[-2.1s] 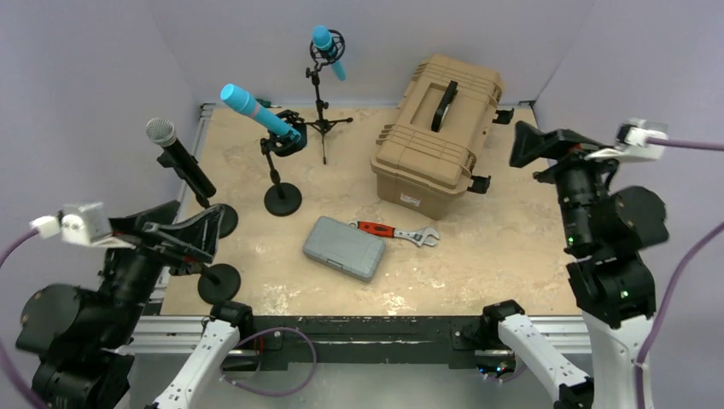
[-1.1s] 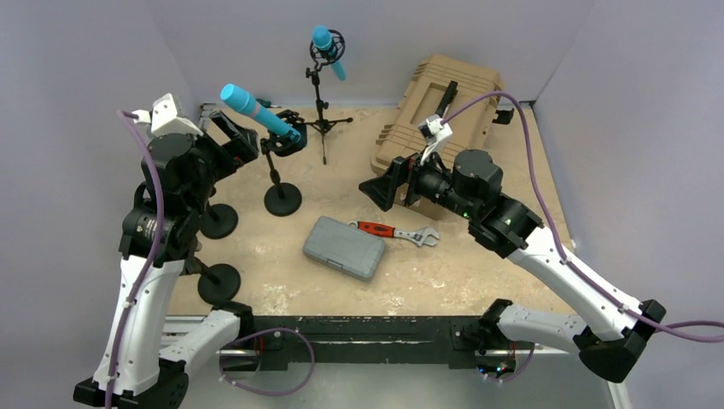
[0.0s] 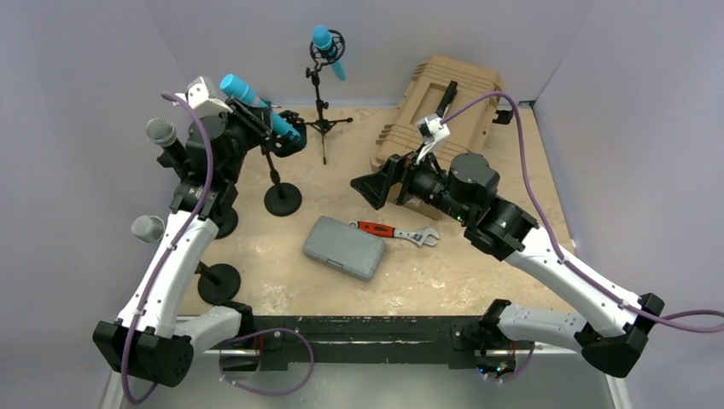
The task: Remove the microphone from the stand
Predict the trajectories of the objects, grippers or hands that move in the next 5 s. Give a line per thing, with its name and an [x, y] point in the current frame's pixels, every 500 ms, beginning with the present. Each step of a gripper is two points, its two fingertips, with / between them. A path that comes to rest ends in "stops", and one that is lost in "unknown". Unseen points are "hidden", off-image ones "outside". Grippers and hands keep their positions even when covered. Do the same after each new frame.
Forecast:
blue microphone with pink band: [257, 105] [226, 76] [268, 99] [357, 157] [376, 177] [389, 188] [417, 209] [451, 250] [442, 267] [436, 269] [435, 271]
robot's left gripper: [257, 113]/[266, 108] [224, 73]/[235, 68] [277, 99]/[285, 101] [357, 154]/[363, 156] [375, 175]/[382, 177] [374, 175]/[389, 181] [337, 159]/[369, 171] [308, 150]/[343, 159] [284, 144]/[323, 151] [274, 142]/[314, 148] [269, 143]/[309, 147]
robot's right gripper: [352, 180]/[379, 167] [338, 183]/[366, 171] [360, 179]/[393, 166] [364, 181]/[392, 163] [369, 191]/[381, 184] [376, 192]/[383, 188] [412, 209]/[421, 209] [446, 254]/[455, 258] [437, 265]/[446, 269] [431, 265]/[439, 270] [427, 264]/[437, 270]

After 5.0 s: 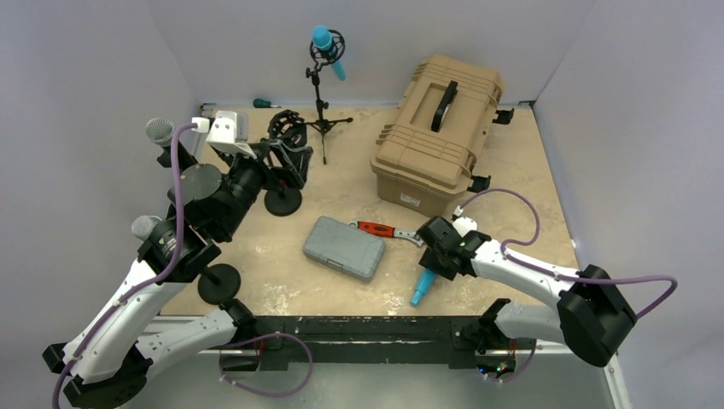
blue microphone with pink band: [434, 271] [434, 271] [440, 273] [448, 276] [462, 284] [470, 289] stops
black round-base stand with shock mount: [283, 162] [283, 162] [283, 162] [283, 162] [283, 162] [283, 162] [283, 162] [283, 162] [286, 161] [301, 153] [317, 145]
robot's left gripper: [269, 143]/[309, 147] [268, 143]/[308, 147] [258, 139]/[301, 143] [242, 135]/[288, 138] [238, 132]/[285, 134] [234, 133]/[282, 136] [220, 131]/[269, 132] [233, 131]/[281, 133] [217, 132]/[266, 130] [257, 134]/[301, 138] [268, 132]/[299, 124]
robot's right gripper: [425, 263]/[438, 270] [422, 252]/[448, 266] [422, 237]/[453, 249] [369, 208]/[396, 208] [341, 186]/[365, 185] [324, 174]/[346, 175] [287, 145]/[311, 152] [280, 137]/[303, 146] [279, 135]/[294, 142] [308, 122]/[323, 128] [315, 122]/[336, 125]

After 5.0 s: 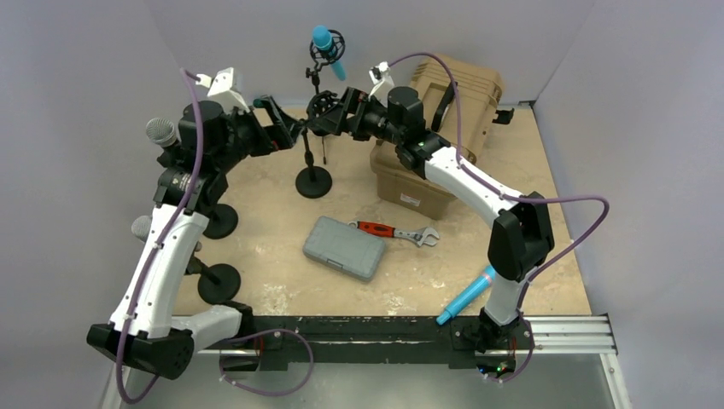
black round-base stand with shock mount: [317, 145] [317, 145] [317, 145] [317, 145] [317, 145] [317, 147] [319, 160] stops
robot's left gripper: [269, 130]/[302, 124] [276, 135]/[295, 119] [278, 138]/[294, 120] [286, 138]/[300, 118] [290, 140]/[304, 122] [293, 145]/[305, 128] [293, 165]/[306, 148] [270, 160]/[295, 144] [257, 145]/[289, 136] [246, 143]/[279, 134] [243, 145]/[276, 135]
robot's right gripper: [315, 121]/[336, 125] [317, 120]/[339, 122] [321, 120]/[343, 123] [321, 120]/[343, 124] [321, 120]/[343, 124] [323, 123]/[346, 127] [326, 121]/[350, 126] [317, 122]/[344, 120] [303, 136]/[328, 129] [308, 140]/[326, 133] [304, 147]/[321, 137]

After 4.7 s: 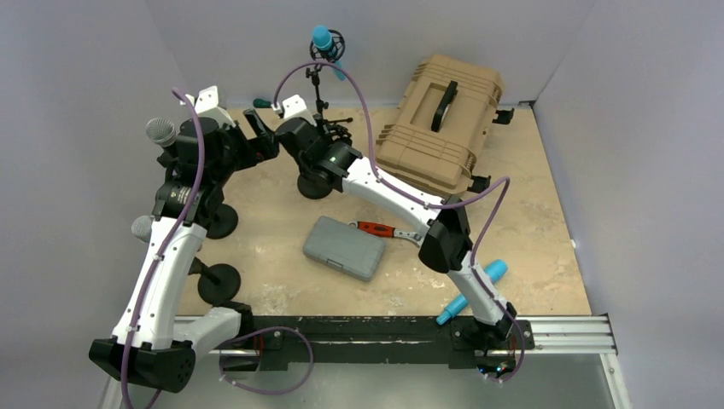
blue microphone: [329, 52] [329, 52] [329, 52] [329, 52] [329, 52] [329, 52] [330, 52] [331, 52] [321, 60] [298, 83] [289, 116]
black round-base stand with shock mount: [321, 159] [321, 159] [327, 162] [338, 167] stops
black tripod stand with shock mount: [322, 97] [322, 97] [322, 97] [322, 97] [322, 97] [323, 97] [323, 97] [324, 97] [316, 106] [296, 132] [289, 165]
robot's left gripper: [244, 145]/[277, 136] [243, 145]/[276, 135] [242, 144]/[275, 135] [242, 144]/[275, 135] [248, 144]/[282, 135] [280, 127]/[309, 121] [297, 94]/[322, 88] [312, 91]/[329, 88] [315, 95]/[316, 95] [288, 126]/[290, 126] [282, 162]/[284, 162]
robot's right gripper: [308, 146]/[324, 138] [306, 147]/[320, 138] [322, 135]/[324, 134] [340, 121]/[341, 120] [339, 115]/[343, 113] [351, 128]/[379, 119] [393, 140]/[422, 131] [405, 145]/[437, 133] [398, 158]/[428, 144] [397, 175]/[424, 162] [378, 194]/[400, 182]

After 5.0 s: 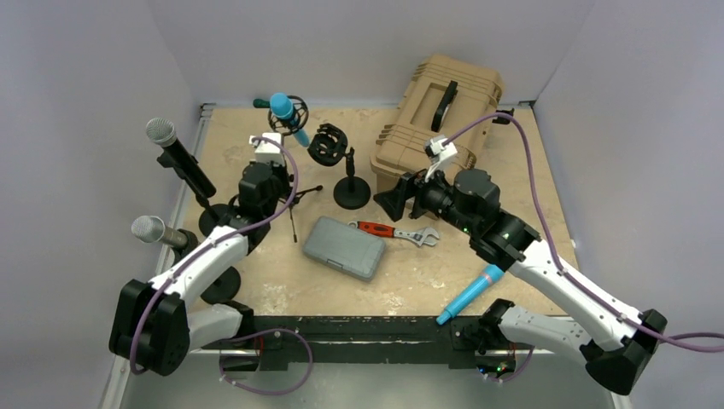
blue microphone: [288, 119] [283, 135] [283, 137] [283, 137] [283, 135] [279, 133] [271, 130] [259, 126] [241, 128] [238, 139] [282, 182]
black tripod stand with shock mount: [288, 168] [284, 183] stops
robot's left gripper: [281, 164]/[283, 164] [262, 179]/[283, 177] [233, 142]/[271, 139] [253, 123]/[285, 120] [253, 126]/[281, 126] [264, 127]/[280, 128] [251, 126]/[269, 127] [236, 120]/[254, 120] [210, 123]/[230, 122] [187, 127]/[208, 126] [258, 166]/[273, 172]
robot's right gripper: [374, 196]/[397, 184] [335, 228]/[354, 216] [339, 221]/[358, 209] [344, 219]/[363, 208] [341, 224]/[361, 214] [338, 220]/[358, 212] [337, 220]/[357, 212] [336, 219]/[357, 211] [330, 183]/[354, 173] [295, 157]/[321, 133] [271, 196]/[280, 167]

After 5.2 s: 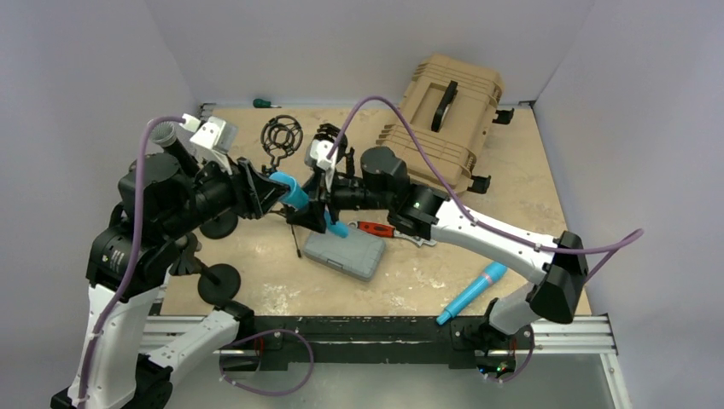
blue microphone: [307, 203] [352, 235] [411, 263] [440, 261] [448, 258] [456, 258] stops
robot's left gripper: [275, 179]/[288, 185] [274, 157]/[307, 167] [230, 136]/[266, 137] [217, 147]/[254, 148] [204, 150]/[242, 148] [206, 150]/[243, 147] [212, 148]/[250, 145] [228, 146]/[266, 145] stops
robot's right gripper: [287, 219]/[291, 199] [334, 230]/[340, 221] [399, 258]/[408, 262] [447, 246]/[454, 255] [460, 251]/[467, 259] [456, 248]/[466, 257] [452, 239]/[473, 258] [389, 211]/[414, 213] [289, 208]/[308, 207] [275, 206]/[289, 209] [283, 203]/[293, 204]

